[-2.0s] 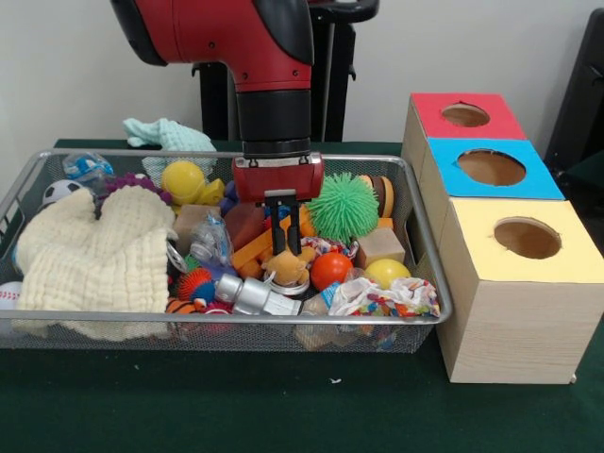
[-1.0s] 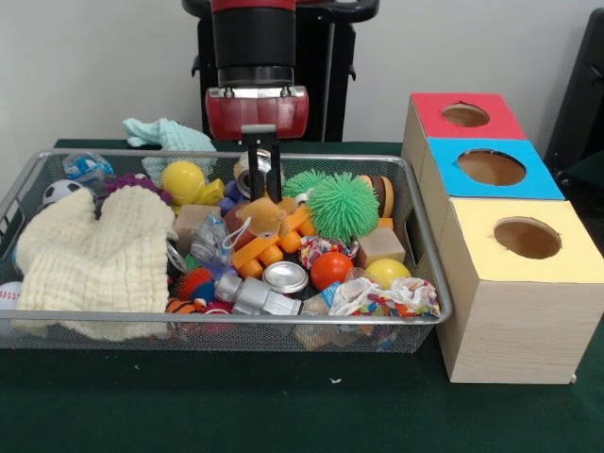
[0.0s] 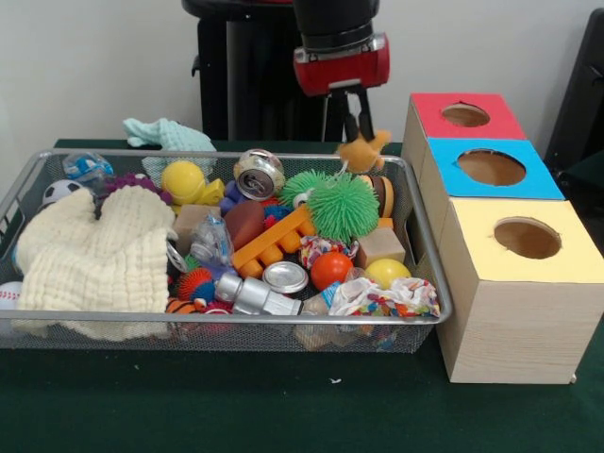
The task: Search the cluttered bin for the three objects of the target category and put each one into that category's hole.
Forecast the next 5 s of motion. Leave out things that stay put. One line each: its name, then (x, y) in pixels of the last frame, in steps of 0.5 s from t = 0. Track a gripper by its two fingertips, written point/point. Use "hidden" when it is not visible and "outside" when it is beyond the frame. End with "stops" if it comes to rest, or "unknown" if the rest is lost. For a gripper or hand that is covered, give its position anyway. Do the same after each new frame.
small orange plush toy: (362, 153) (403, 91) (446, 54) (469, 65) (474, 81) (476, 79) (477, 72) (475, 72) (469, 75) stops
gripper: (350, 149)/(350, 149) (396, 79)/(396, 79) (434, 43)/(434, 43) (463, 53)/(463, 53) (466, 75)/(466, 75) (468, 72)/(468, 72) (469, 66)/(469, 66) (470, 65)/(470, 65) (463, 68)/(463, 68) (461, 67)/(461, 67) (458, 67)/(458, 67)

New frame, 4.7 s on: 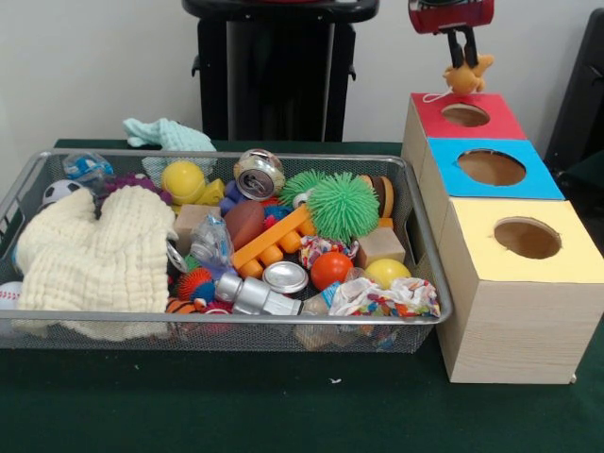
small orange plush toy: (466, 76) (465, 76) (467, 80) (471, 85) (473, 86) (474, 89) (471, 108) stops
gripper: (460, 67)/(460, 67) (457, 67)/(457, 67) (461, 72)/(461, 72) (463, 77)/(463, 77) (466, 77)/(466, 77) (468, 76)/(467, 76) (484, 72)/(453, 79) (487, 72)/(456, 79) (482, 77)/(451, 83) (467, 86)/(467, 86) (463, 88)/(463, 88)

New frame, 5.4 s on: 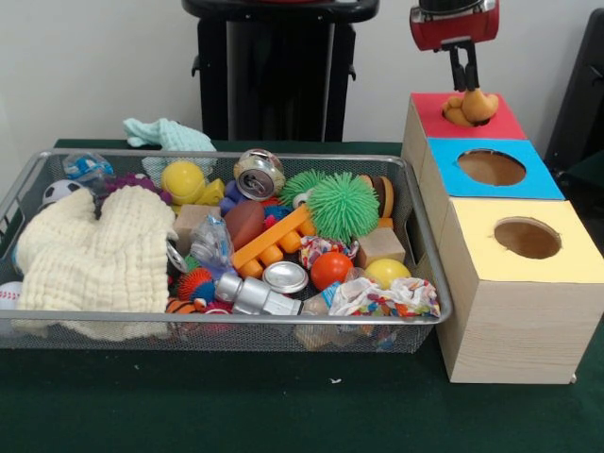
gripper: (461, 89)/(461, 89) (461, 91)/(461, 91) (460, 91)/(460, 91) (464, 92)/(464, 92) (463, 96)/(463, 96) (443, 103)/(443, 103) (415, 107)/(415, 107) (350, 110)/(350, 110) (301, 109)/(301, 109) (278, 105)/(278, 105) (267, 103)/(267, 103)

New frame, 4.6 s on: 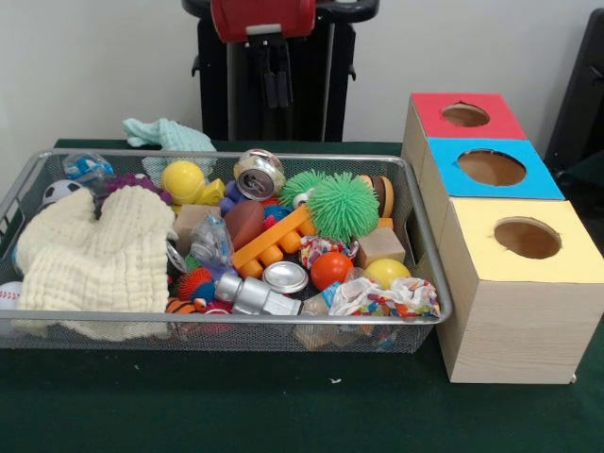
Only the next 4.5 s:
gripper: (274, 105)/(274, 105) (265, 101)/(265, 101) (230, 74)/(230, 74) (169, 68)/(169, 68) (163, 107)/(163, 107) (211, 139)/(211, 139) (211, 150)/(211, 150) (199, 154)/(199, 154) (203, 158)/(203, 158) (209, 170)/(209, 170)

